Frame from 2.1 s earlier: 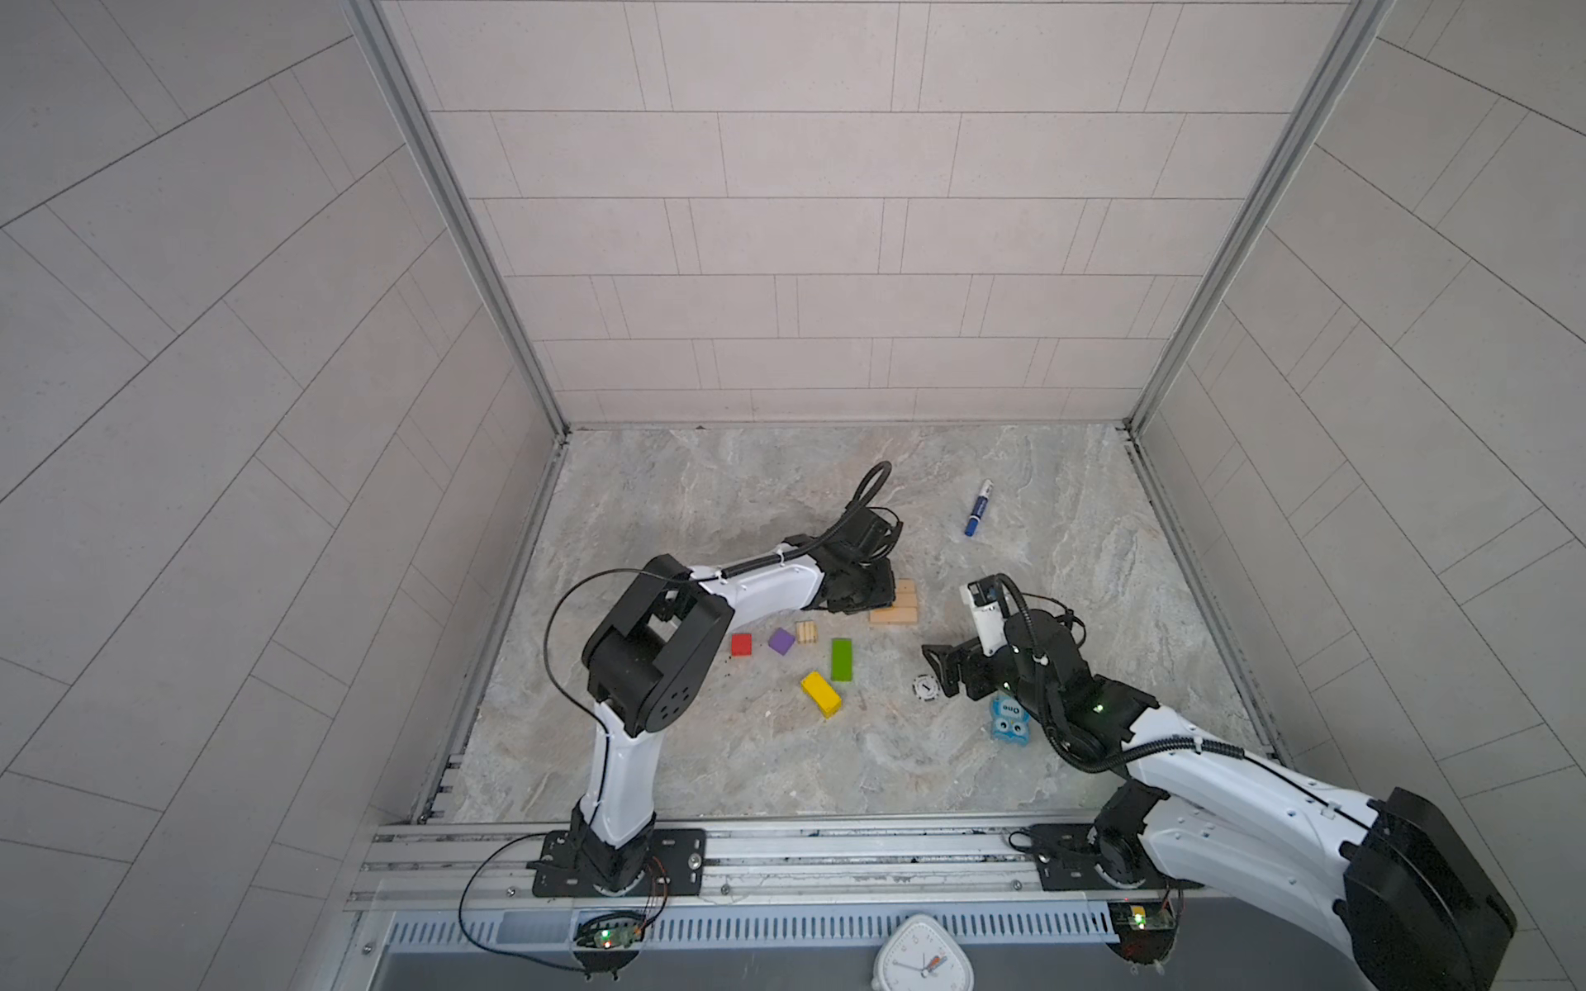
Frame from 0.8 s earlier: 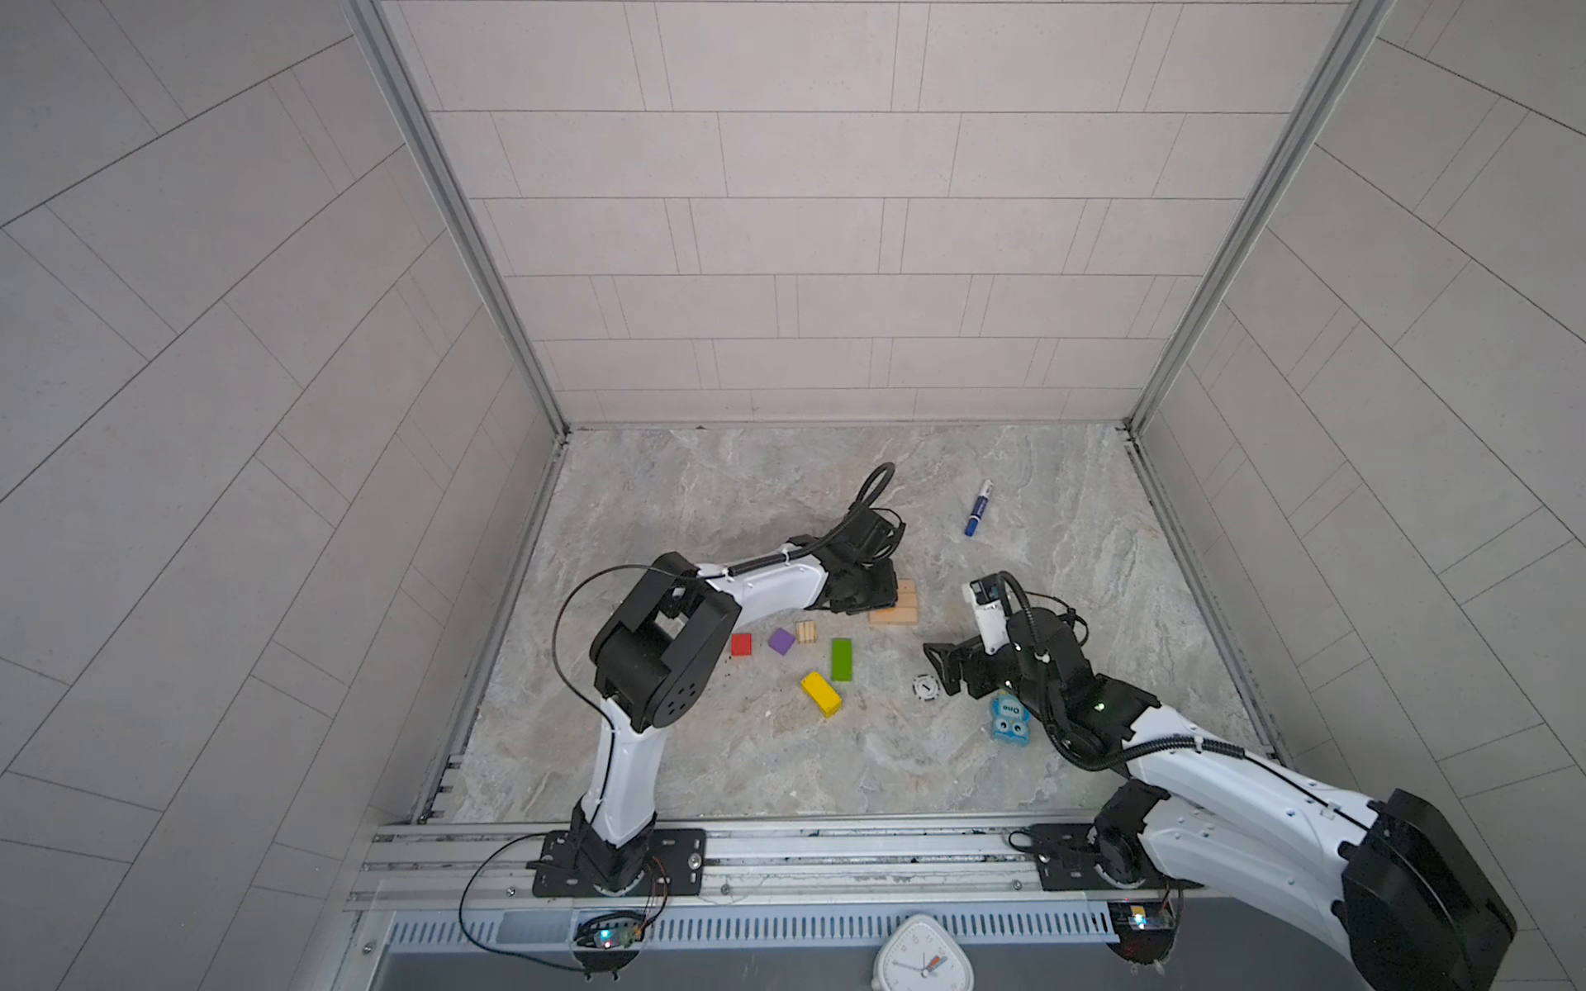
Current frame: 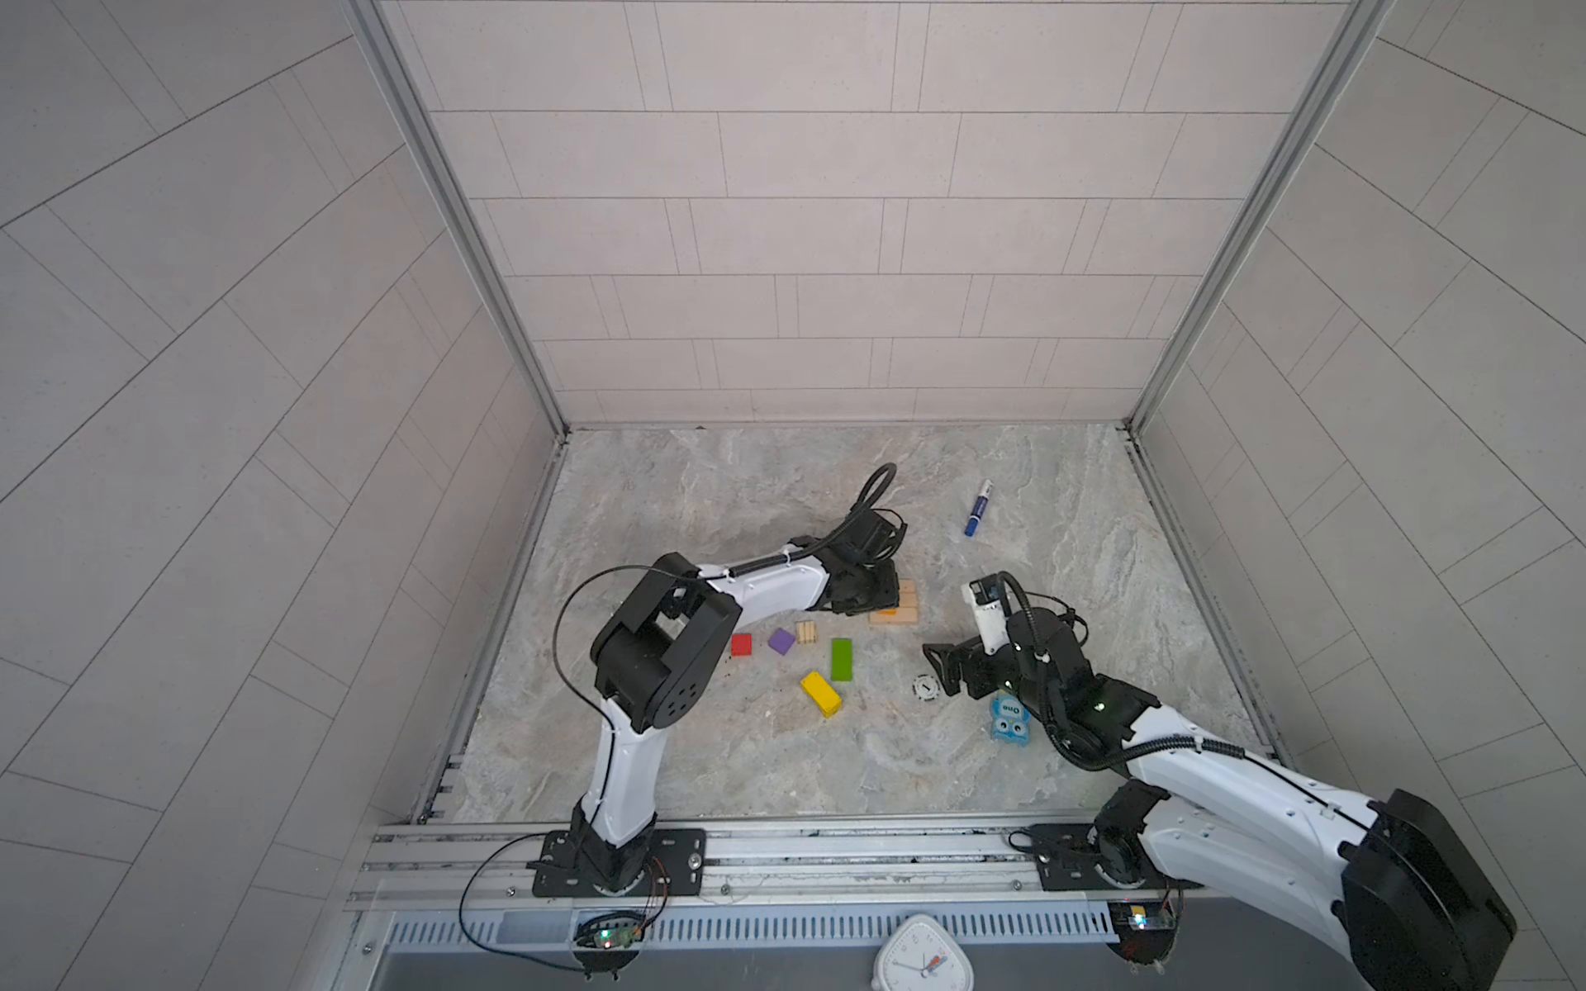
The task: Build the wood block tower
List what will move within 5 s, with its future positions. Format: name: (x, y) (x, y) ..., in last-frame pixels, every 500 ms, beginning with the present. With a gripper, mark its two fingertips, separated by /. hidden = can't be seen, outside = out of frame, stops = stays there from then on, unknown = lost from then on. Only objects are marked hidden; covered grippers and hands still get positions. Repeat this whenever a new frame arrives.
left gripper: (892, 607)/(892, 575) (895, 602)/(892, 567) (856, 587)/(860, 559) (818, 572)/(827, 551) (791, 578)/(808, 563) (779, 573)/(799, 554) (776, 571)/(796, 551) (776, 570)/(796, 550) (776, 570)/(796, 550) (779, 568)/(798, 550) (797, 569)/(817, 553)
right gripper: (922, 647)/(949, 694) (922, 647)/(949, 694) (908, 635)/(930, 679) (894, 623)/(912, 664) (851, 635)/(864, 674) (828, 645)/(838, 685) (824, 647)/(833, 686) (823, 647)/(833, 686) (824, 647)/(834, 686) (840, 638)/(849, 676) (890, 611)/(896, 648)

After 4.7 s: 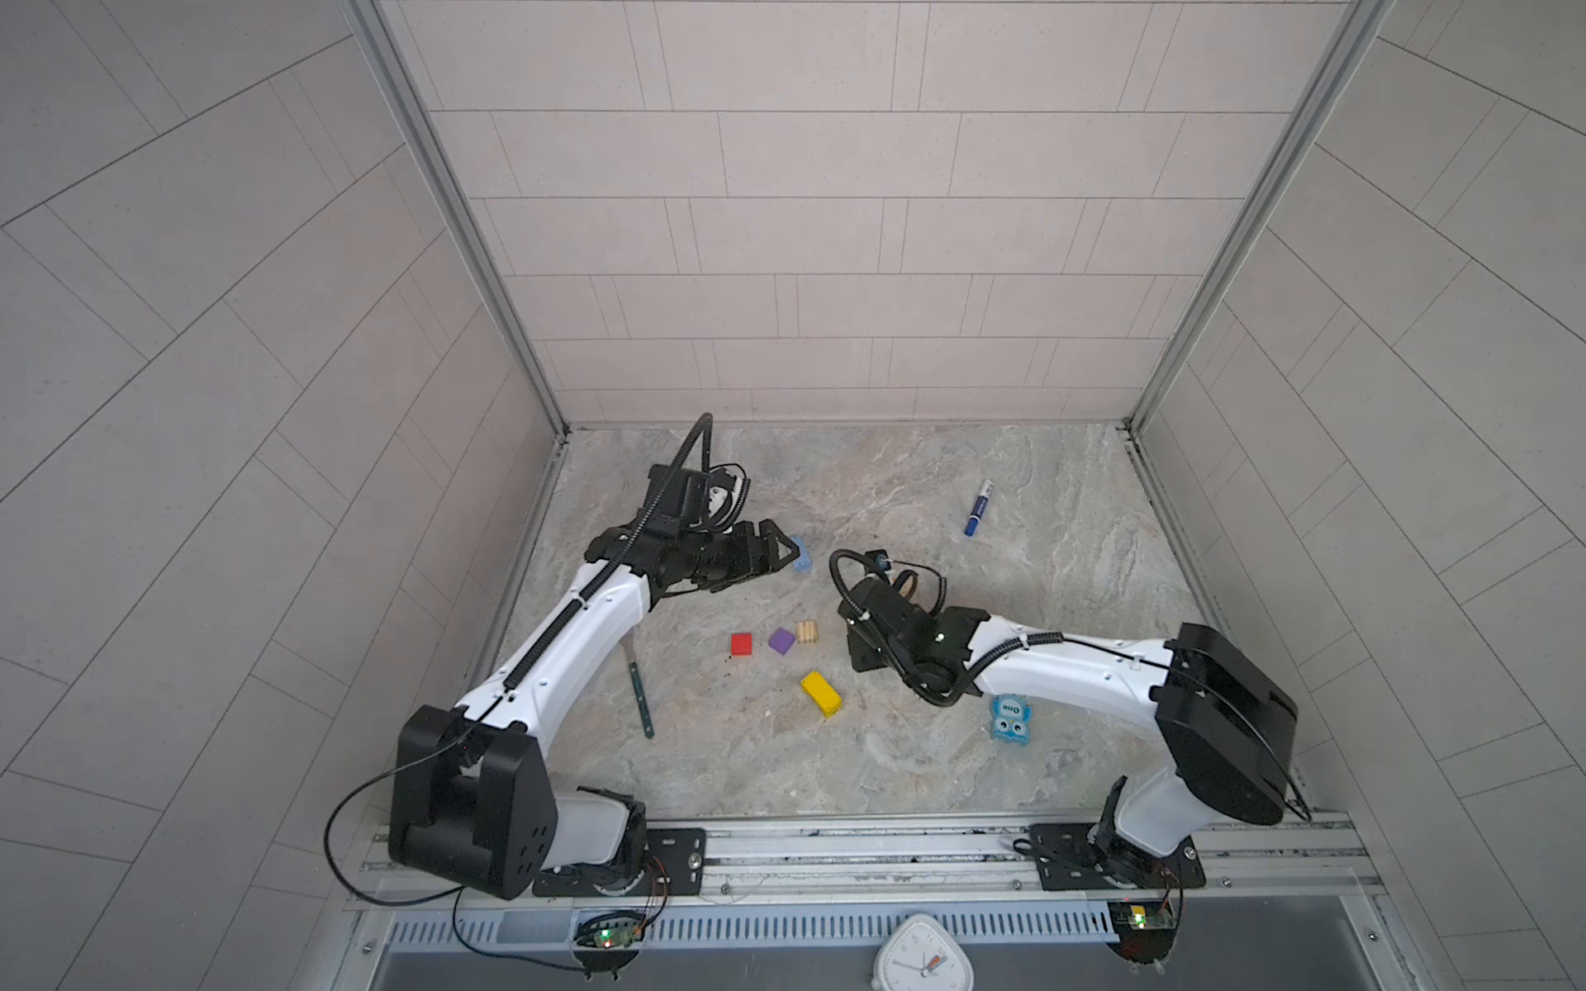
left gripper: (781, 567)/(800, 550) (808, 570)/(828, 555) (816, 573)/(836, 558) (825, 576)/(845, 561) (830, 577)/(850, 562) (829, 579)/(849, 564) (828, 580)/(848, 566) (830, 578)/(850, 566) (835, 576)/(853, 564) (840, 578)/(856, 566) (842, 587)/(856, 574)
right gripper: (850, 632)/(857, 669) (917, 597)/(922, 634) (909, 591)/(917, 624) (902, 586)/(912, 613) (895, 580)/(908, 605) (895, 582)/(908, 606) (897, 585)/(909, 609) (901, 580)/(913, 605) (908, 572)/(920, 597) (914, 566)/(928, 591) (920, 571)/(933, 596)

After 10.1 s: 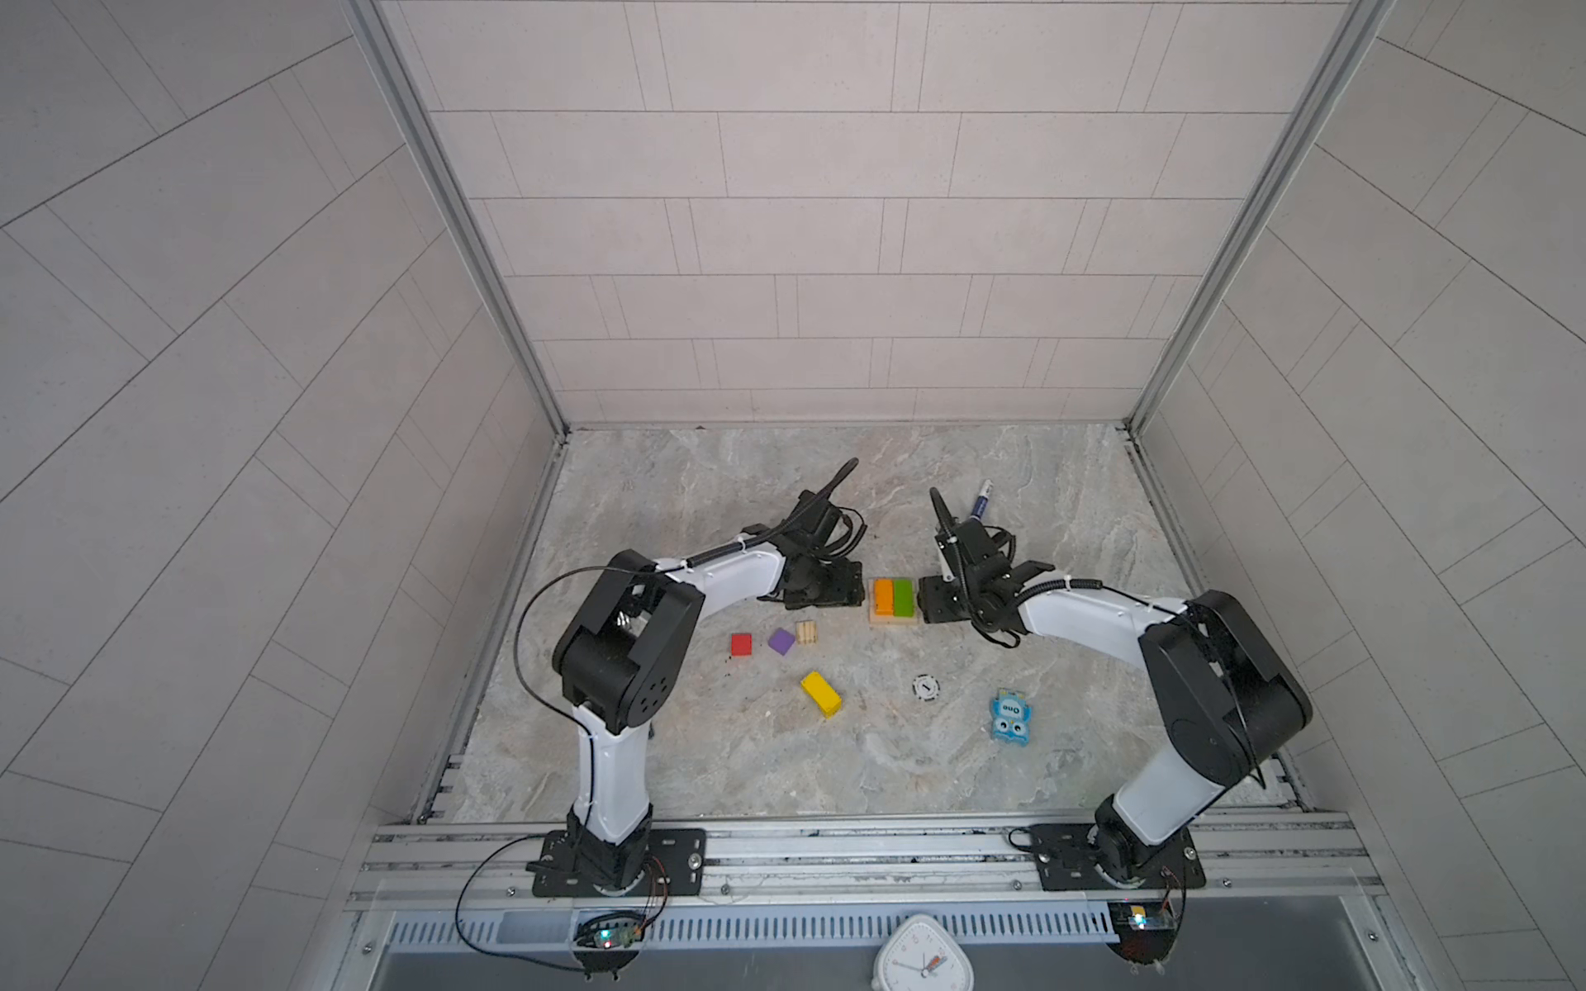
left gripper: (860, 605)/(865, 587) (857, 592)/(862, 575) (842, 651)/(852, 625) (826, 709)/(842, 676) (825, 727)/(845, 691) stops
right gripper: (917, 592)/(927, 622) (932, 597)/(942, 627) (928, 605)/(950, 643) (925, 613)/(957, 658) (927, 619)/(961, 666) stops

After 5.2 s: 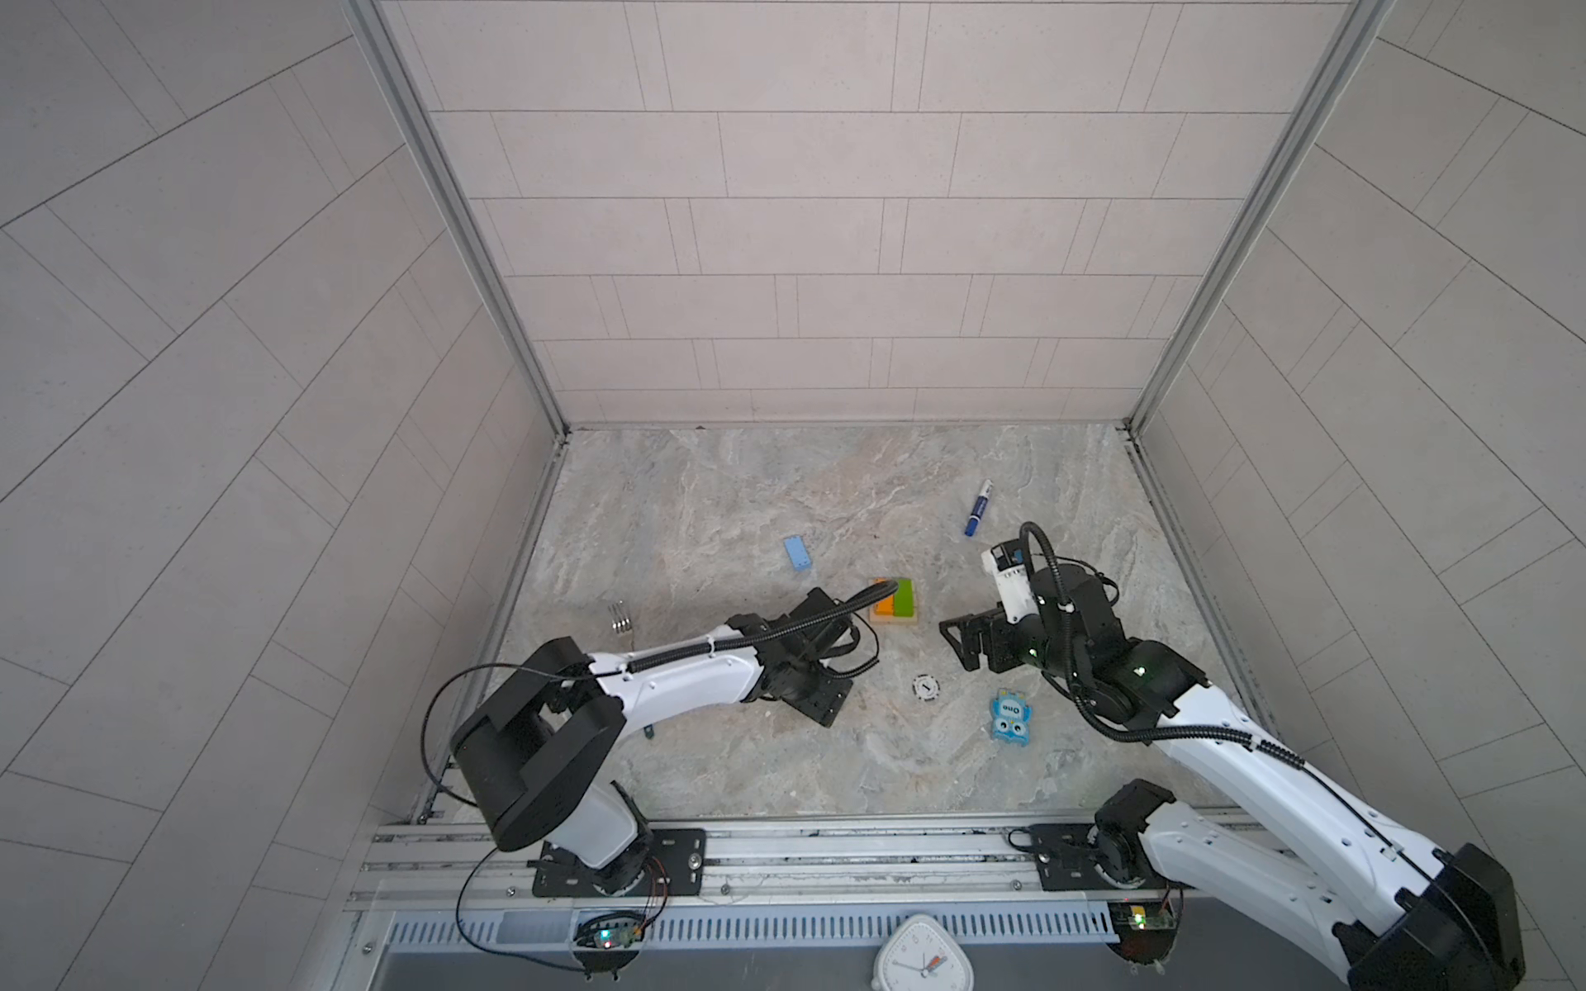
left gripper: (828, 723)/(848, 691) (831, 717)/(851, 685) (834, 711)/(854, 679) (858, 678)/(875, 646) (893, 634)/(905, 603) (913, 608)/(918, 580) stops

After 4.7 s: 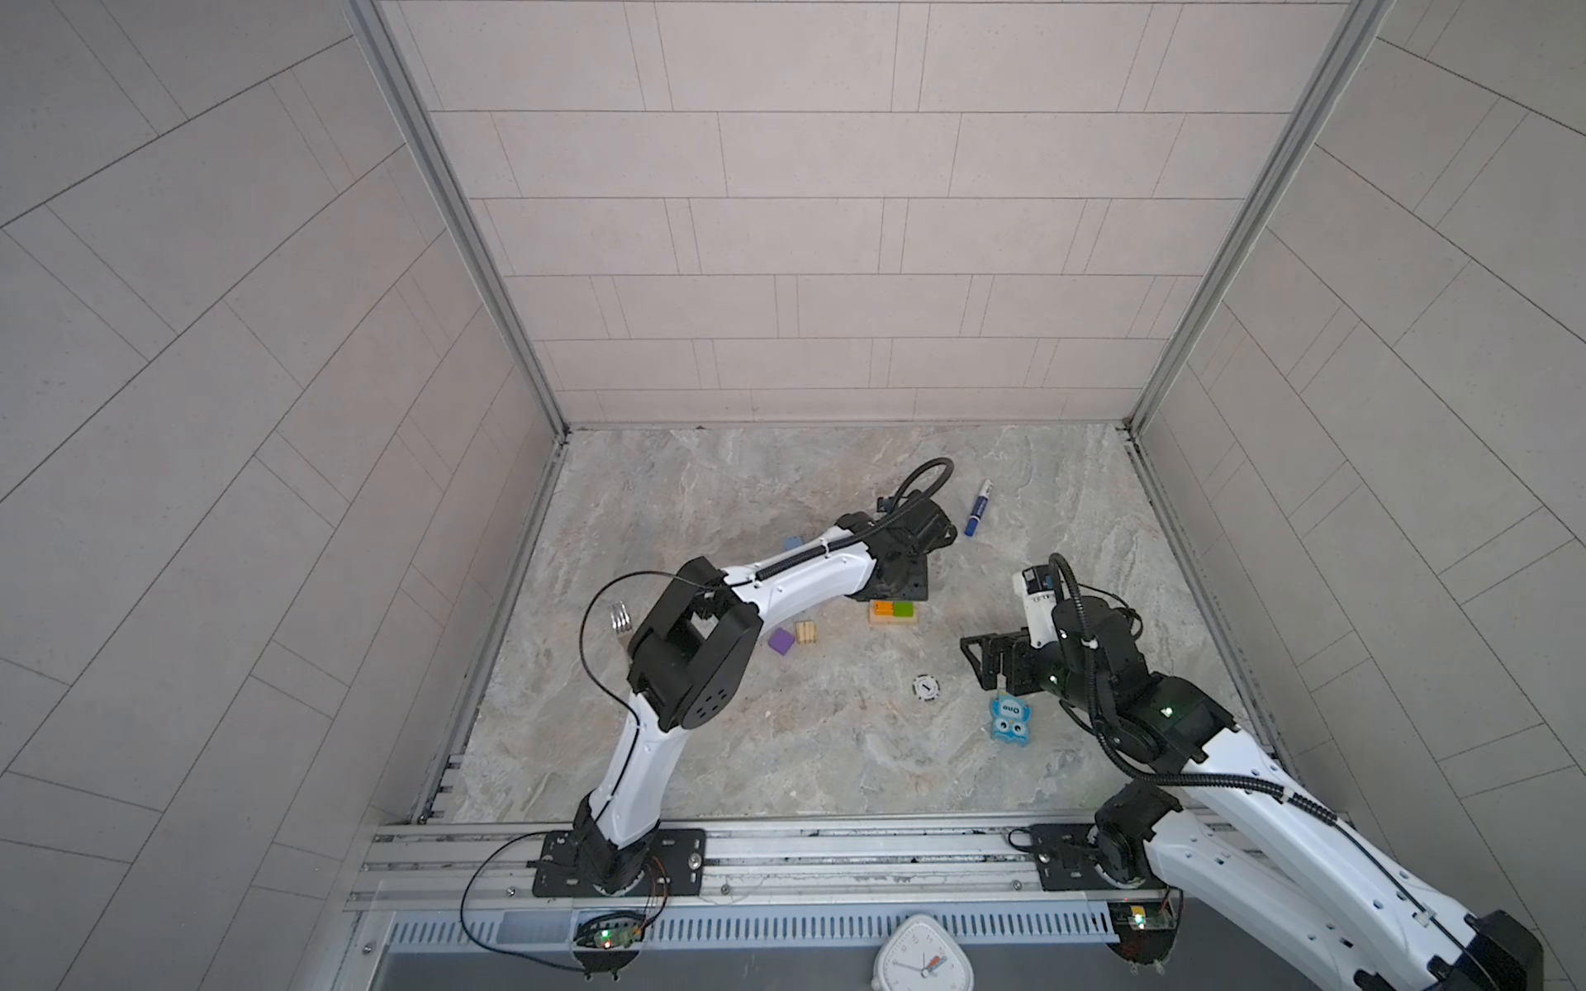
left gripper: (919, 600)/(922, 572) (919, 602)/(922, 575) (919, 600)/(922, 575) (921, 601)/(923, 574) (922, 602)/(924, 572) (925, 599)/(926, 568) (928, 596)/(929, 564) (890, 590)/(891, 559) (815, 590)/(823, 570) (786, 595)/(798, 577) (788, 595)/(800, 577)
right gripper: (959, 639)/(986, 689) (961, 639)/(986, 689) (961, 639)/(986, 689) (960, 639)/(986, 689) (959, 639)/(986, 689) (955, 639)/(982, 688) (950, 639)/(978, 687) (937, 622)/(959, 665) (922, 619)/(937, 657) (914, 609)/(927, 644) (912, 605)/(922, 639)

